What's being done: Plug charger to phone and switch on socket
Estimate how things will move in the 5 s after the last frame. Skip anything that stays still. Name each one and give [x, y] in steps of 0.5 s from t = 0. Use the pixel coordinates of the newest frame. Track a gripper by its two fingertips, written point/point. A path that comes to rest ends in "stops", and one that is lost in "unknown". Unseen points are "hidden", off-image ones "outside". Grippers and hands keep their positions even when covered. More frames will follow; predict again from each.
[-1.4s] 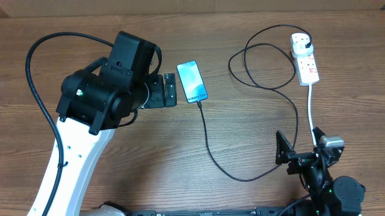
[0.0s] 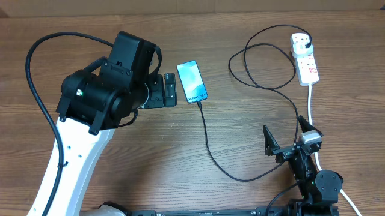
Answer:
robot's left gripper: [133, 93]/[171, 90] [133, 93]/[171, 90] [133, 93]/[171, 90] [133, 93]/[171, 90] [126, 95]/[164, 94] [123, 98]/[161, 97] [111, 119]/[146, 113] [110, 133]/[142, 130] [113, 134]/[144, 135] [115, 133]/[146, 136] [117, 125]/[148, 130]
robot's right gripper: [266, 126]/[298, 117] [272, 124]/[304, 118] stops

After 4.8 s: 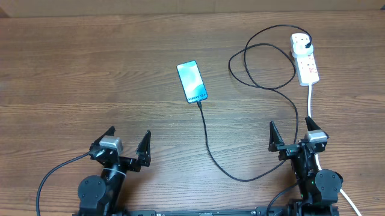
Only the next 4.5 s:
robot's left gripper: [115, 128]/[146, 132] [113, 125]/[143, 128] [102, 126]/[134, 127] [92, 130]/[124, 125] stops

